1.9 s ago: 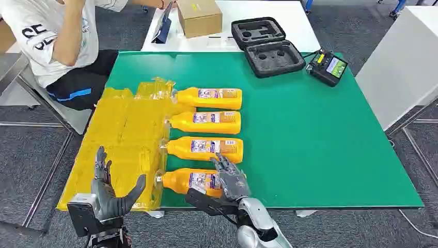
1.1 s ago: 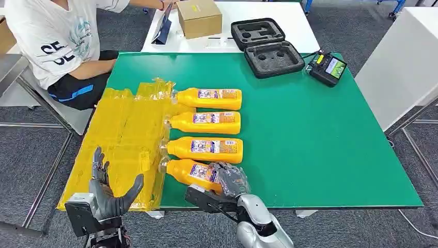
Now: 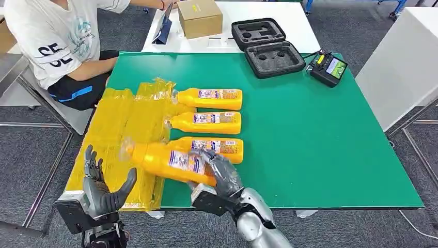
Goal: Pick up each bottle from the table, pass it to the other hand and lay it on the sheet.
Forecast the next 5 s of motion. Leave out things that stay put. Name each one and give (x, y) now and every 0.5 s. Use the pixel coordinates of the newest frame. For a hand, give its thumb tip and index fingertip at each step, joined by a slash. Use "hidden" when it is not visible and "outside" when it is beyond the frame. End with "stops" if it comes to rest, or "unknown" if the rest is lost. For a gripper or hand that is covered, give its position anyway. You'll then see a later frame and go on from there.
orange detergent bottle: (172, 164) (195, 140) (184, 155) (175, 167) (162, 175) (157, 178) (155, 179) (155, 179) (149, 171) (136, 162) (129, 155)
left robot hand: (133, 169)/(90, 146) (131, 170)/(88, 150) (173, 182)/(142, 155) (185, 188)/(157, 161) (181, 189)/(162, 153) (176, 188)/(163, 153) (172, 186)/(164, 159) (171, 184)/(162, 160) (169, 176)/(157, 153) (144, 180)/(137, 140) (133, 171)/(140, 139)
right robot hand: (190, 184)/(191, 152) (205, 168)/(217, 136) (196, 182)/(206, 150) (189, 194)/(195, 160) (179, 202)/(181, 167) (175, 203)/(176, 169) (172, 203)/(173, 170) (170, 209)/(170, 166) (174, 206)/(187, 150) (201, 199)/(228, 137) (183, 200)/(217, 137)
human hand on the left: (122, 60)/(127, 66) (122, 60)/(127, 66) (122, 60)/(127, 66) (122, 60)/(127, 66) (122, 60)/(127, 66) (122, 60)/(127, 66) (122, 60)/(127, 66) (122, 60)/(127, 66) (122, 60)/(127, 66) (92, 26)/(100, 21) (49, 10)/(56, 0)

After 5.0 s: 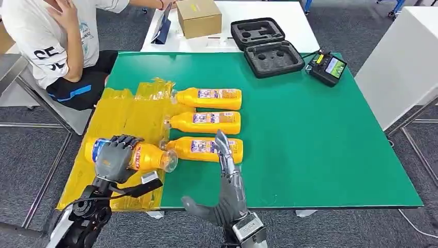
orange detergent bottle: (129, 155) (126, 159) (126, 157) (127, 157) (126, 159) (124, 160) (110, 149) (113, 124) (122, 96) (125, 85) (125, 85)
left robot hand: (133, 171)/(140, 139) (132, 173)/(139, 146) (136, 172)/(143, 140) (137, 173)/(145, 137) (144, 162)/(148, 135) (142, 145)/(140, 121) (125, 142)/(93, 111) (119, 143)/(78, 112) (117, 145)/(73, 115) (118, 146)/(74, 116) (121, 142)/(77, 114)
right robot hand: (183, 200)/(217, 137) (177, 200)/(207, 137) (173, 202)/(200, 139) (172, 203)/(196, 141) (172, 205)/(194, 145) (173, 207)/(193, 151) (202, 189)/(211, 144) (212, 175)/(220, 136) (216, 164)/(225, 128) (219, 157)/(227, 123) (219, 157)/(223, 127)
human hand on the left: (49, 10)/(56, 0) (51, 10)/(58, 0) (56, 21)/(59, 13) (88, 83)/(91, 87) (102, 134)/(90, 149) (101, 145)/(89, 161) (90, 131)/(76, 149) (117, 130)/(108, 145) (154, 133)/(153, 145) (172, 139)/(175, 151) (129, 92)/(133, 103)

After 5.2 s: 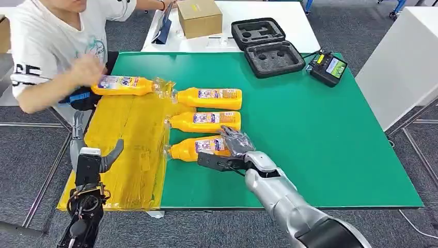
orange detergent bottle: (205, 148) (206, 150) (204, 153) (202, 156) (192, 141) (177, 114) (168, 124) (162, 151) (164, 153) (162, 158) (159, 161)
orange detergent bottle: (205, 122) (205, 122) (205, 122) (205, 122) (205, 122) (205, 122) (205, 122) (205, 122) (214, 140) (217, 156) (218, 166)
left robot hand: (121, 140)/(77, 113) (122, 142)/(78, 114) (121, 142)/(78, 115) (120, 142)/(77, 115) (112, 146)/(65, 123) (99, 153)/(45, 135) (123, 155)/(88, 133) (155, 172)/(131, 147) (160, 172)/(137, 147) (163, 177)/(150, 143) (164, 180)/(158, 140)
right robot hand: (218, 157)/(220, 131) (216, 159)/(213, 135) (214, 163)/(210, 139) (213, 167)/(208, 142) (204, 157)/(203, 130) (190, 139)/(197, 108) (182, 150)/(192, 117) (173, 177)/(177, 144) (177, 177)/(181, 145) (176, 181)/(179, 150) (174, 184)/(177, 153)
human hand on the left: (98, 59)/(104, 68) (90, 55)/(91, 63) (110, 71)/(107, 80) (111, 73)/(107, 81) (111, 73)/(107, 81) (110, 73)/(107, 80) (110, 72)/(107, 80) (88, 35)/(94, 38) (166, 121)/(170, 129) (180, 119)/(186, 131) (177, 109)/(185, 123)

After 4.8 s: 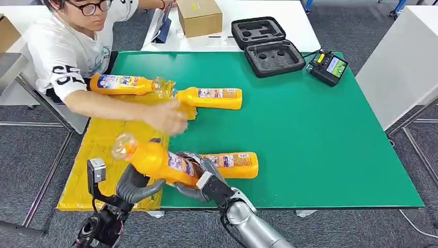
orange detergent bottle: (160, 162) (158, 161) (157, 159) (154, 159) (149, 156) (130, 147) (113, 141) (103, 136) (98, 133) (106, 132) (111, 134)
orange detergent bottle: (218, 166) (218, 166) (218, 167) (222, 172) (226, 175) stops
orange detergent bottle: (208, 98) (210, 111) (211, 124) (212, 128) stops
left robot hand: (164, 182)/(158, 140) (165, 177)/(159, 140) (166, 172)/(160, 141) (164, 167)/(158, 140) (158, 160)/(151, 137) (139, 159)/(134, 129) (123, 159)/(122, 125) (117, 154)/(120, 123) (113, 150)/(120, 122) (119, 148)/(128, 121) (124, 149)/(132, 123)
right robot hand: (175, 184)/(177, 153) (173, 184)/(176, 153) (171, 184)/(174, 152) (169, 187)/(175, 147) (167, 188)/(175, 137) (186, 180)/(190, 126) (196, 173)/(203, 120) (187, 172)/(203, 121) (180, 171)/(203, 121) (178, 175)/(203, 123) (178, 176)/(203, 123)
human hand on the left: (178, 104)/(187, 119) (175, 116)/(183, 129) (173, 127)/(178, 139) (175, 144)/(178, 156) (175, 139)/(179, 152) (152, 104)/(159, 116) (128, 80)/(134, 90) (106, 68)/(111, 76) (87, 57)/(92, 64) (86, 55)/(91, 62) (82, 55)/(87, 61)

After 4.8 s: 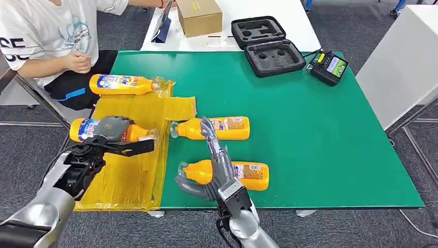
orange detergent bottle: (111, 132) (111, 137) (112, 140) (113, 139) (114, 143) (116, 147) (118, 135) (121, 118) (123, 102) stops
orange detergent bottle: (212, 128) (212, 128) (212, 128) (212, 128) (212, 128) (212, 128) (212, 128) (212, 128) (212, 128) (214, 134) (217, 140)
left robot hand: (123, 147)/(132, 121) (124, 152)/(133, 126) (125, 155)/(135, 129) (126, 154)/(138, 125) (131, 142)/(140, 116) (136, 130)/(142, 107) (125, 125)/(114, 100) (111, 122)/(79, 92) (96, 118)/(44, 85) (95, 120)/(40, 88) (93, 121)/(36, 91)
right robot hand: (177, 177)/(203, 123) (179, 175)/(203, 124) (179, 173)/(203, 124) (179, 173)/(203, 125) (180, 172)/(203, 125) (181, 171)/(203, 125) (184, 174)/(204, 131) (188, 177)/(204, 139) (192, 180)/(205, 146) (197, 179)/(210, 149) (202, 178)/(216, 152)
human hand on the left: (86, 54)/(90, 60) (76, 57)/(82, 63) (70, 60)/(77, 67) (70, 68)/(76, 75) (74, 85)/(70, 94) (77, 102)/(65, 113) (85, 100)/(75, 112) (93, 92)/(90, 105) (102, 85)/(105, 98) (131, 99)/(134, 113) (160, 113)/(164, 127)

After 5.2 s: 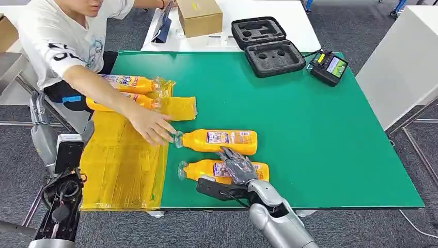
orange detergent bottle: (225, 174) (224, 173) (207, 175) (199, 155) (200, 136) (209, 134) (210, 138) (205, 143) (185, 155) (172, 166) (170, 169)
left robot hand: (92, 122)/(35, 92) (93, 122)/(36, 92) (94, 121)/(38, 92) (89, 124)/(37, 102) (88, 125)/(48, 111) (128, 134)/(109, 108) (155, 147)/(142, 110) (172, 171)/(163, 125) (180, 179)/(166, 135) (175, 175)/(172, 130) (175, 174)/(173, 141)
right robot hand: (204, 178)/(218, 153) (208, 179)/(216, 157) (207, 186)/(198, 161) (199, 171)/(201, 142) (202, 156)/(212, 125) (209, 153)/(223, 125) (210, 156)/(224, 129) (205, 160)/(218, 133) (186, 171)/(196, 143) (173, 182)/(182, 153) (172, 184)/(179, 154)
human hand on the left: (171, 119)/(176, 133) (118, 91)/(122, 102) (92, 78)/(90, 87) (102, 74)/(99, 83) (109, 71)/(105, 79) (113, 65)/(115, 73) stops
human hand on the right: (173, 5)/(179, 2) (173, 5)/(179, 2) (173, 5)/(179, 2) (173, 5)/(179, 2) (173, 5)/(179, 3) (171, 15)/(177, 10) (172, 14)/(178, 9) stops

